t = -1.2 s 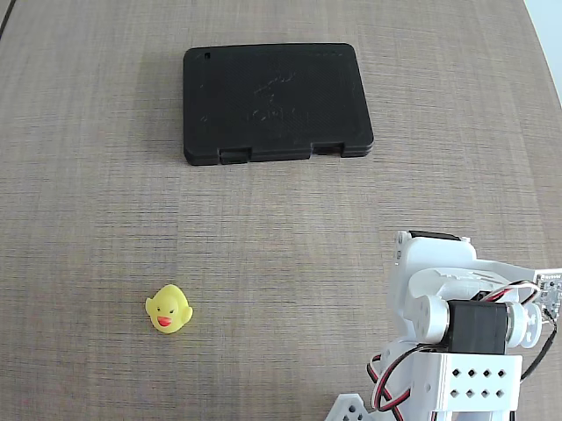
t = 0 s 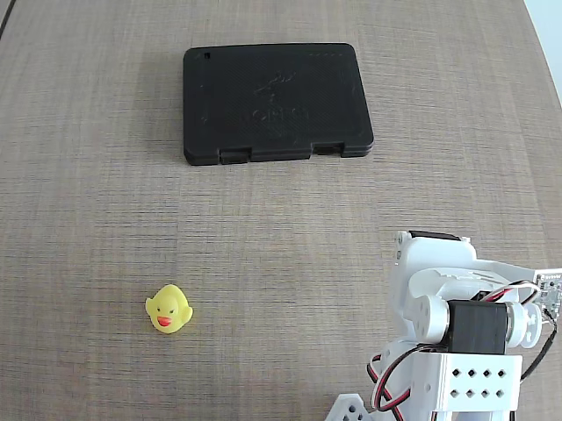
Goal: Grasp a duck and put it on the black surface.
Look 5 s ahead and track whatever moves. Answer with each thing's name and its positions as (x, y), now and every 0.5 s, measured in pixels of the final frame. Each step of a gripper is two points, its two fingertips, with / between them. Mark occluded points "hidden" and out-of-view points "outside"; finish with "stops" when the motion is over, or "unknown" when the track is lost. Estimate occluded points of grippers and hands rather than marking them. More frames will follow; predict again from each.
yellow rubber duck: (169, 309) (169, 309) (169, 309) (169, 309) (169, 309) hidden hidden (169, 309) (169, 310) (170, 311) (192, 214)
gripper: (407, 263)/(407, 262) (407, 231)/(411, 201) (293, 219)/(267, 154) (226, 281)/(176, 234) (207, 317)/(147, 286) (189, 330)/(127, 304) (187, 330)/(126, 305) (187, 320)/(137, 296) (186, 318)/(164, 307) (187, 317)/(166, 308) (207, 228)/(189, 212)

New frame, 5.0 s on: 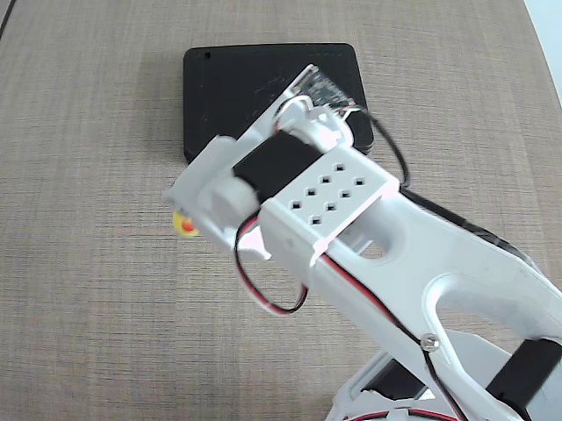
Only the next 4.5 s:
yellow rubber duck: (192, 214) (267, 69) (268, 97) (272, 94) (275, 90) stops
gripper: (207, 228)/(189, 212) (285, 84)/(276, 62) (284, 112)/(276, 93) (291, 103)/(281, 73) (316, 86)/(307, 52) (420, 101)/(422, 92) (422, 166)/(423, 165) (415, 220)/(415, 219) (413, 233)/(413, 232) (413, 233)/(413, 232)

